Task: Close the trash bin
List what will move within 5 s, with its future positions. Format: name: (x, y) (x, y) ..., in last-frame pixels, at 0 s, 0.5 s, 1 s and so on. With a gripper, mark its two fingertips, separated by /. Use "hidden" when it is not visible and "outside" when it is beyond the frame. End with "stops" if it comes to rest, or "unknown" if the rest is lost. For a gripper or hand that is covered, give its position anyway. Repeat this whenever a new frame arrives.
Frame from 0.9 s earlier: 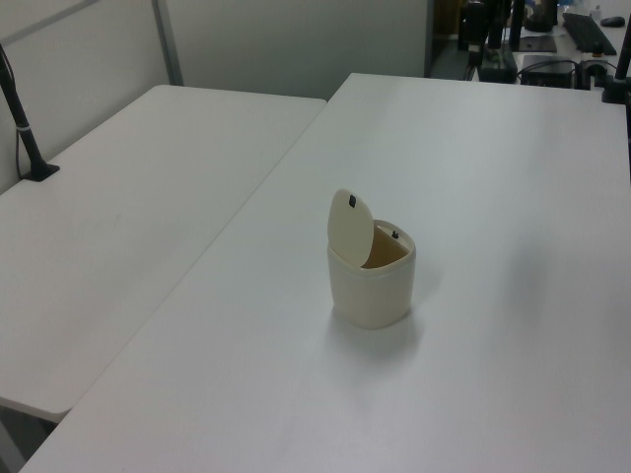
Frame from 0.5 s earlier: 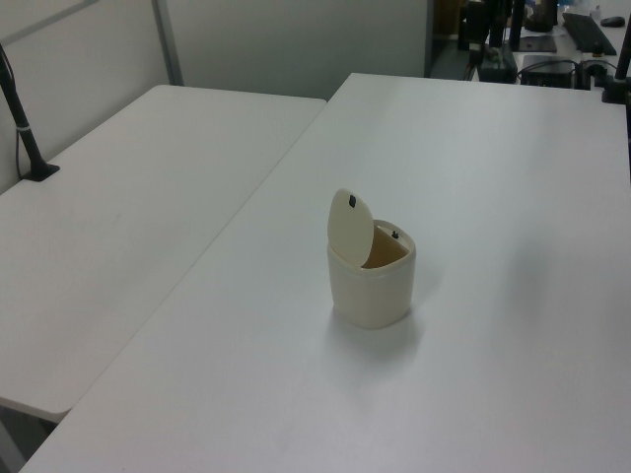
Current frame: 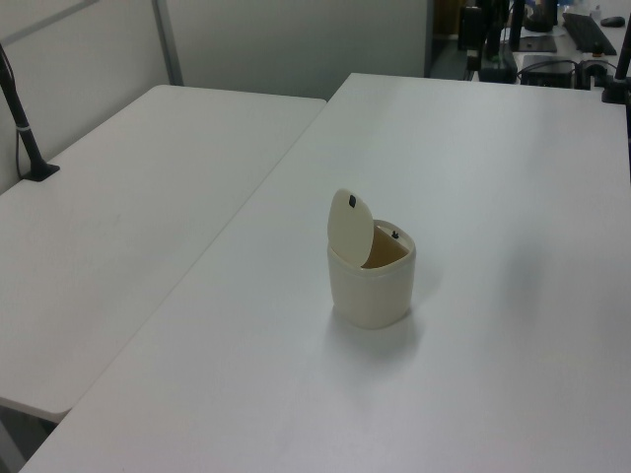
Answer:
cream trash bin lid: (350, 228) (350, 228) (350, 228) (350, 228) (350, 228) (350, 228) (356, 228) (366, 235) (370, 242) stops
gripper: (492, 53)/(474, 70) (487, 60)/(474, 78) (460, 102)/(477, 120) (433, 124)/(441, 131) (372, 133)/(372, 134) (332, 189)/(332, 189) (357, 204)/(357, 205) (370, 214)/(370, 214) (381, 240)/(382, 240) (379, 236)/(379, 236) (392, 162)/(397, 168)

